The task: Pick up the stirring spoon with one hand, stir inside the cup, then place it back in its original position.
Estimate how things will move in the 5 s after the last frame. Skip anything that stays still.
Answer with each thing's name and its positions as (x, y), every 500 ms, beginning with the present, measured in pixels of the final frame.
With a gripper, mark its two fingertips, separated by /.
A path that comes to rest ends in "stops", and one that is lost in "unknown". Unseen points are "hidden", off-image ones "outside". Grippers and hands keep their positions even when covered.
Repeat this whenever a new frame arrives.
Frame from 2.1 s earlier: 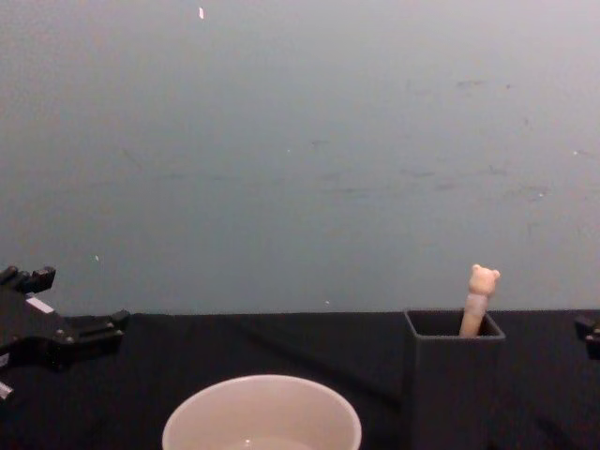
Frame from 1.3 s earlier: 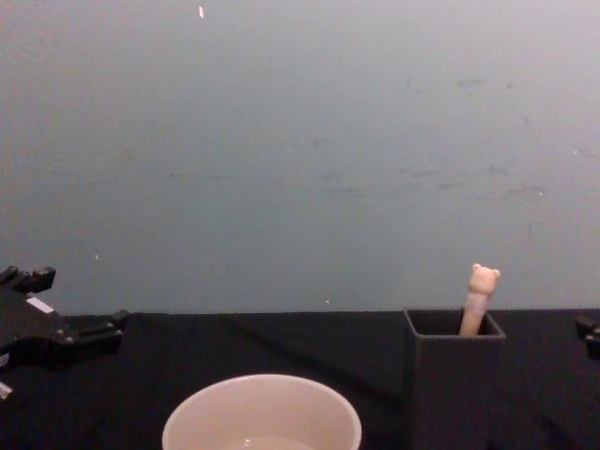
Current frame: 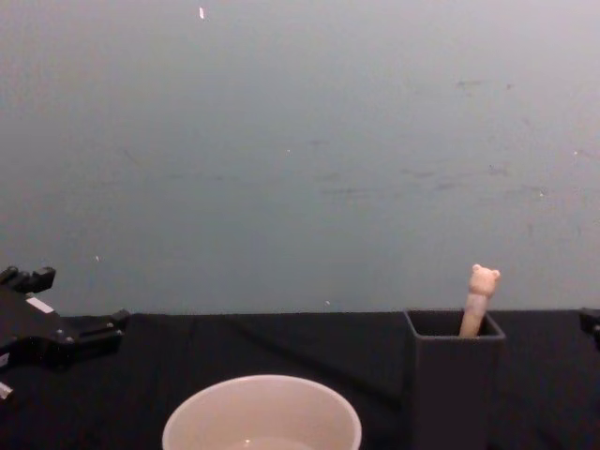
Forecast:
metal spoon with pink bear handle: (462, 360) (462, 360) (462, 360) (462, 360) (462, 360) (462, 360) (462, 360) (463, 360) (465, 360) (467, 355) (468, 346)
robot's right gripper: (589, 319)/outside (590, 332)/outside (519, 317)/(567, 278) (476, 299)/(521, 268) (460, 305)/(505, 278) (459, 303)/(504, 277) (460, 303)/(505, 277) (465, 298)/(497, 280) (478, 292)/(490, 285) stops

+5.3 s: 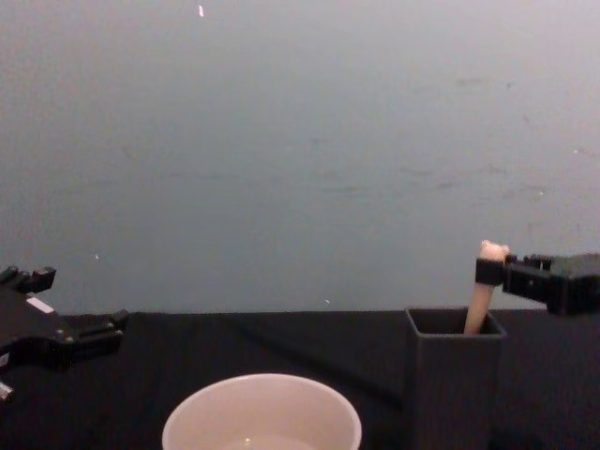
metal spoon with pink bear handle: (469, 340) (475, 265) (472, 201) (429, 200) (368, 248) (322, 337) (281, 375) (241, 377) (258, 352) (306, 354) (322, 382)
robot's right gripper: (484, 268)/(494, 263) (498, 189)/(509, 187) (506, 117)/(516, 116) (463, 102)/(472, 103) (394, 155)/(403, 154) (338, 248)/(349, 242) (291, 293)/(303, 284) (245, 298)/(258, 289) (258, 270)/(272, 264) (316, 274)/(328, 268) (338, 294)/(349, 287)

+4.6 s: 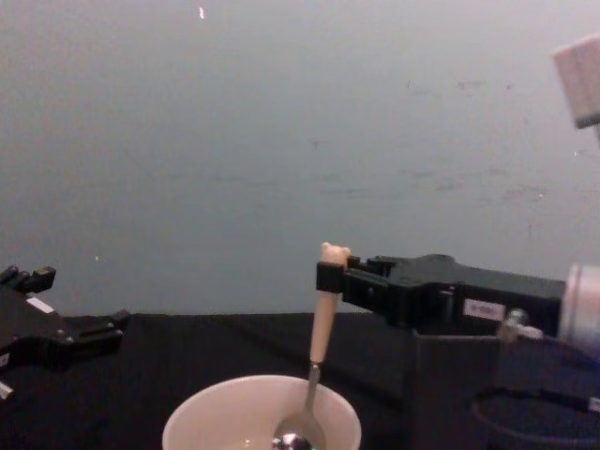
metal spoon with pink bear handle: (317, 356) (312, 386) (264, 396) (255, 375) (289, 353) (322, 364) (281, 387) (252, 394) (283, 368) (317, 383) (304, 411)
robot's right gripper: (326, 275)/(338, 269) (332, 301)/(342, 293) (271, 308)/(283, 300) (255, 294)/(268, 288) (297, 277)/(309, 271) (340, 285)/(351, 279) (296, 315)/(307, 308) (255, 313)/(268, 307) (282, 286)/(295, 282) (323, 295)/(335, 290) (315, 329)/(326, 323)

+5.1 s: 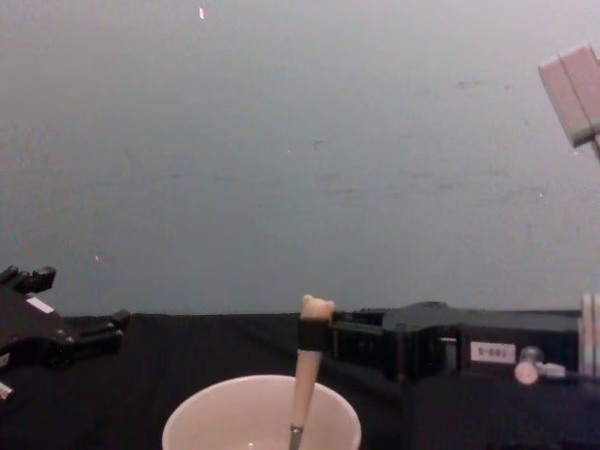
metal spoon with pink bear handle: (299, 416) (257, 395) (270, 365) (321, 367) (312, 377) (308, 352) (323, 309) (371, 234) (448, 188) (491, 203) (487, 253)
robot's right gripper: (307, 332)/(319, 326) (265, 312)/(278, 307) (277, 287)/(290, 283) (326, 288)/(338, 284) (327, 305)/(339, 301) (319, 268)/(331, 266) (338, 230)/(350, 230) (399, 148)/(410, 153) (490, 102)/(500, 109) (535, 119)/(544, 125) (514, 175)/(524, 178)

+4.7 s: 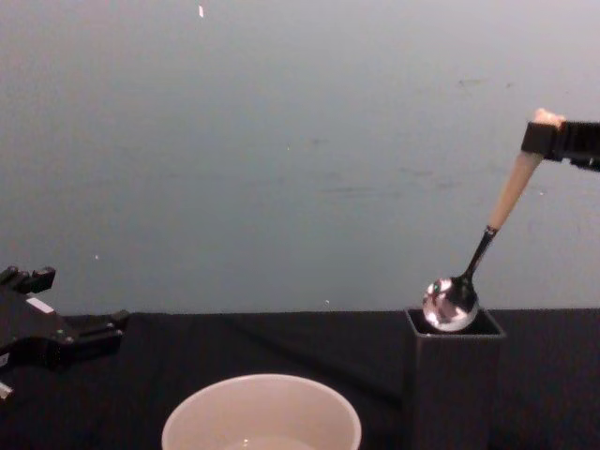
metal spoon with pink bear handle: (498, 220) (479, 274) (470, 319) (466, 344) (463, 358) stops
robot's right gripper: (532, 139)/(541, 144) (504, 199)/(513, 202) (488, 248)/(498, 249) (480, 277)/(491, 277) (477, 291)/(487, 291) (477, 291)/(488, 291) (477, 291)/(488, 291) (465, 290)/(492, 290) (457, 291)/(504, 290) (461, 263)/(510, 263) (516, 191)/(584, 188)

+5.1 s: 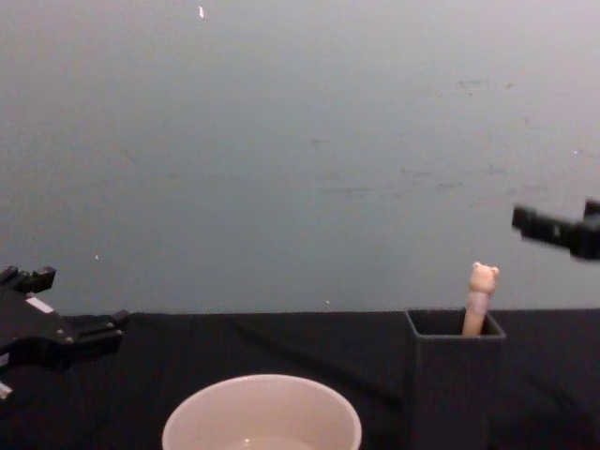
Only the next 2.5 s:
robot's right gripper: (521, 219)/(591, 211) (525, 341)/(595, 321) stops

